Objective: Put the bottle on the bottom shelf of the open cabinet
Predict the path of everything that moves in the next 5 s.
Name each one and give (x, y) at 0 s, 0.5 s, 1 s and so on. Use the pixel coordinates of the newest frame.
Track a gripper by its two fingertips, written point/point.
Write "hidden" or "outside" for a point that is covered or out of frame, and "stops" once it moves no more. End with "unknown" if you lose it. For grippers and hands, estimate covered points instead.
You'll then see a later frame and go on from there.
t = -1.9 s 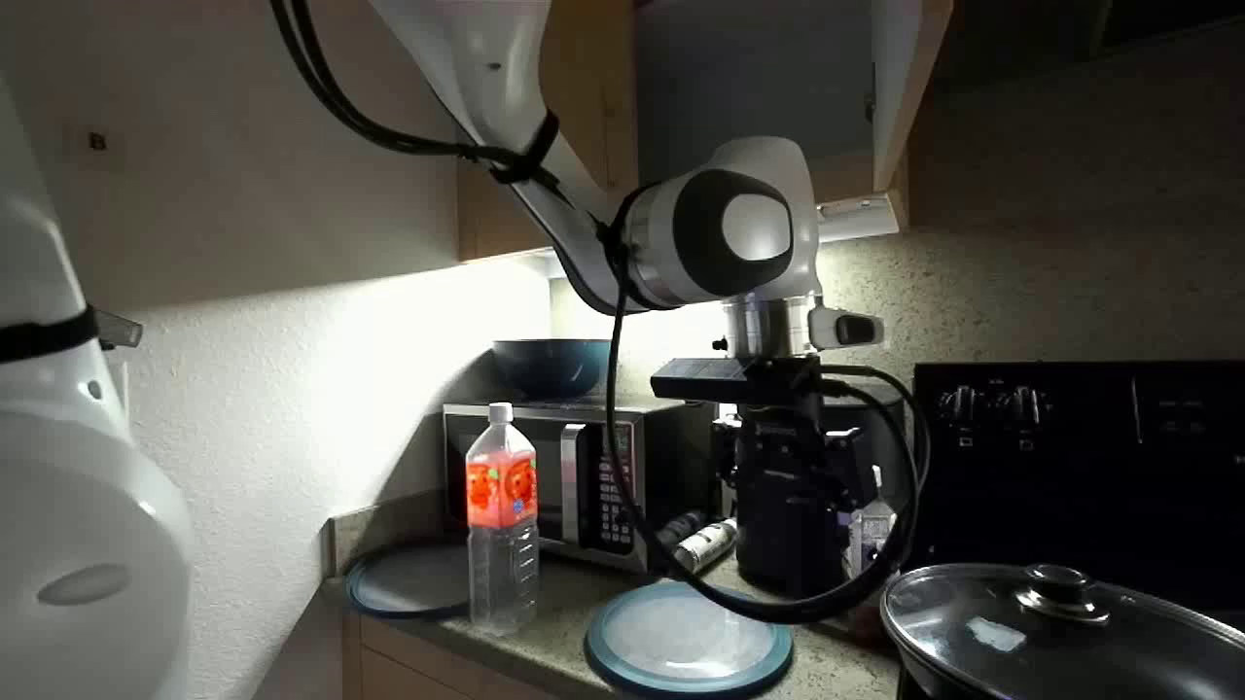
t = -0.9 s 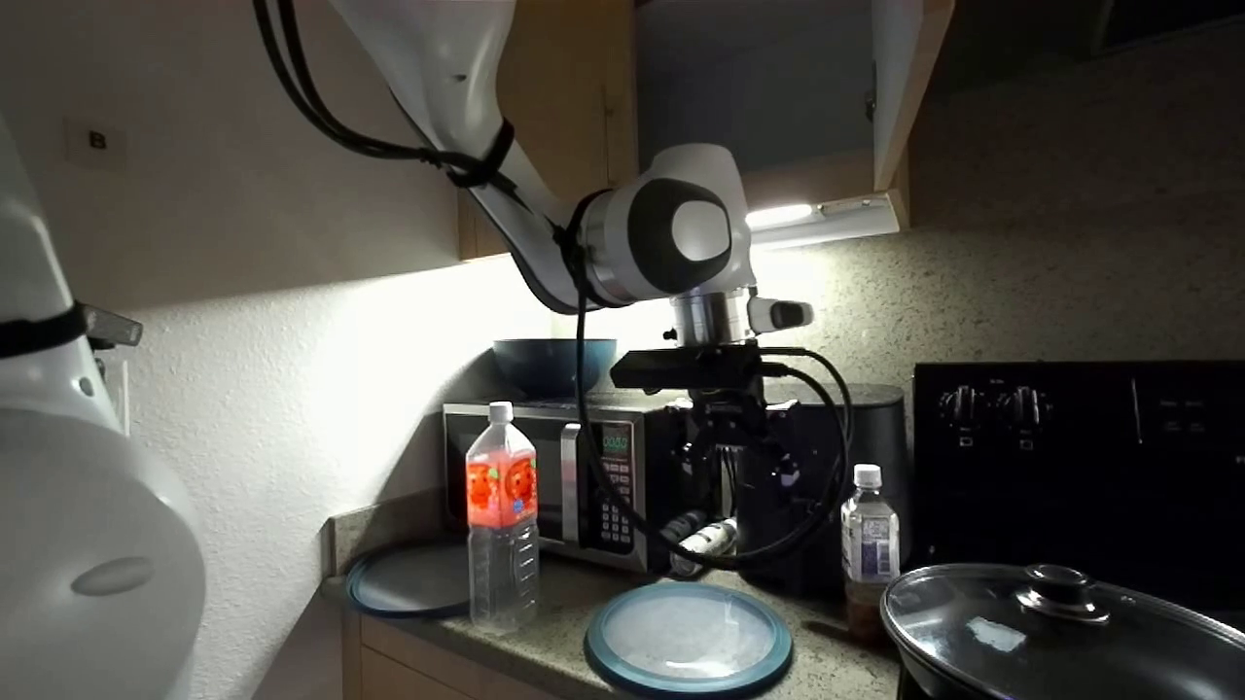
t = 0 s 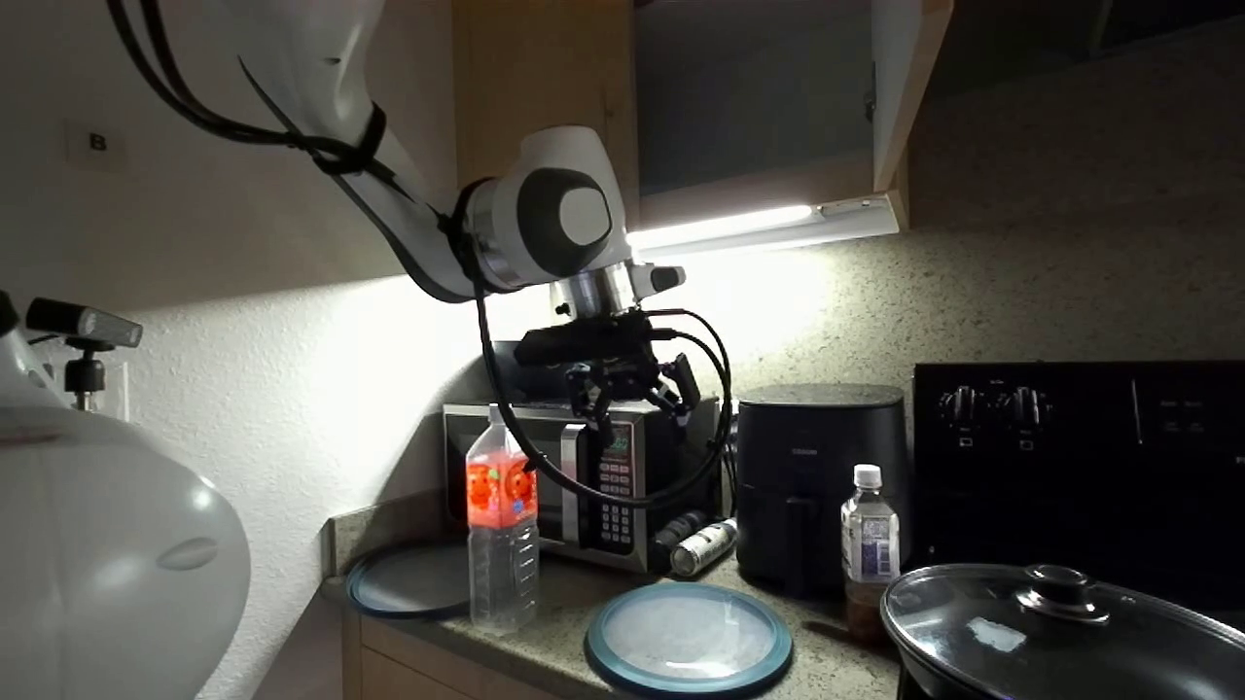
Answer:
clear plastic bottle with red-orange label: (502, 521) (502, 521) (502, 521) (502, 521) (502, 521) (502, 521) (502, 521) (503, 521) (512, 523) (517, 523) (534, 522)
gripper: (680, 443)/(614, 445) (664, 438)/(598, 441) (592, 398)/(529, 407) (558, 389)/(495, 400) (539, 386)/(476, 398) (506, 399)/(445, 414) (520, 411)/(461, 424) (533, 415)/(476, 427) (557, 416)/(504, 432) (552, 422)/(507, 436) (539, 420)/(516, 427)

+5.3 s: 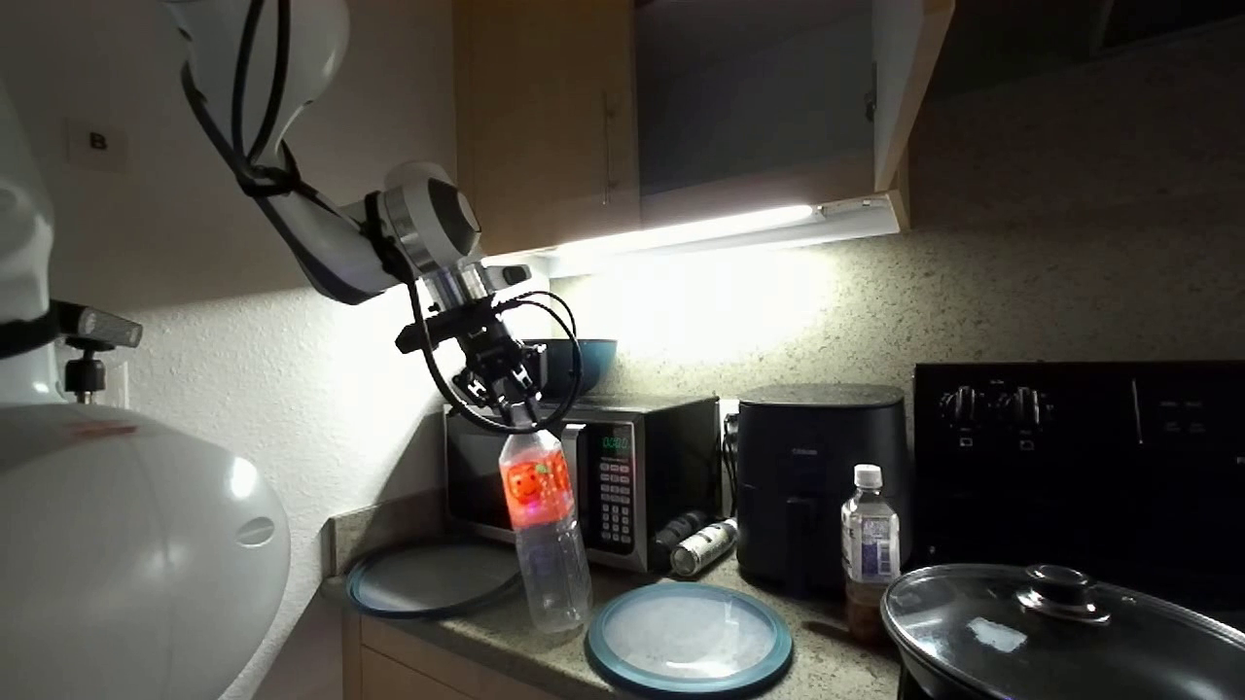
clear plastic bottle with red-orange label: (543, 521) (550, 508) (573, 448) (600, 403) (614, 376) (635, 339) (656, 305) (682, 240) (696, 128) (690, 131) (674, 86)
gripper: (537, 420)/(516, 426) (542, 412)/(521, 418) (563, 342)/(542, 347) (579, 316)/(559, 320) (597, 286)/(580, 288) (617, 241)/(604, 239) (624, 220)/(613, 216) (638, 159)/(628, 152) (643, 60)/(633, 51) (638, 68)/(628, 57) (628, 34)/(618, 15)

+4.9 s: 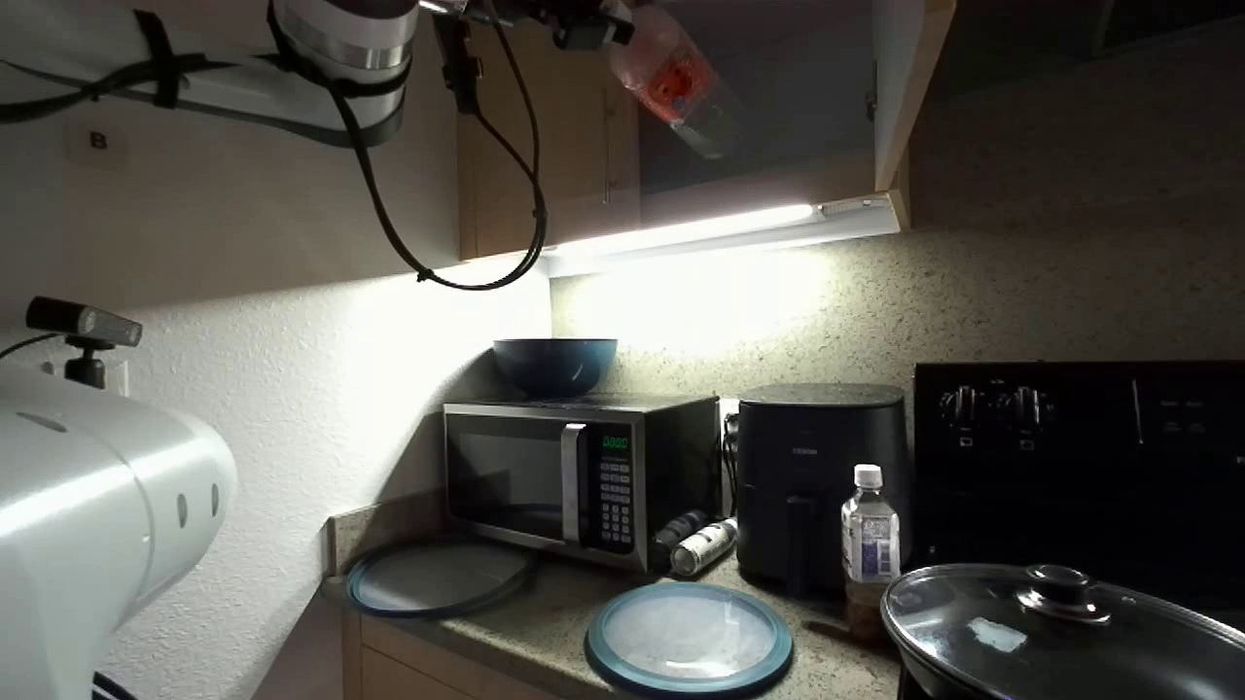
clear plastic bottle with red-orange label: (677, 84) (655, 104) (669, 120) (728, 103) (734, 103) (753, 100) (749, 113) (746, 126) (747, 137) (762, 140) (776, 142)
gripper: (630, 37)/(620, 19) (614, 62)/(606, 42) (625, 73)/(618, 54) (686, 44)/(680, 24) (692, 43)/(687, 23) (721, 39)/(717, 18) (724, 37)/(720, 16) (720, 69)/(717, 50) (718, 84)/(717, 68) (719, 79)/(717, 64) (720, 108)/(719, 93)

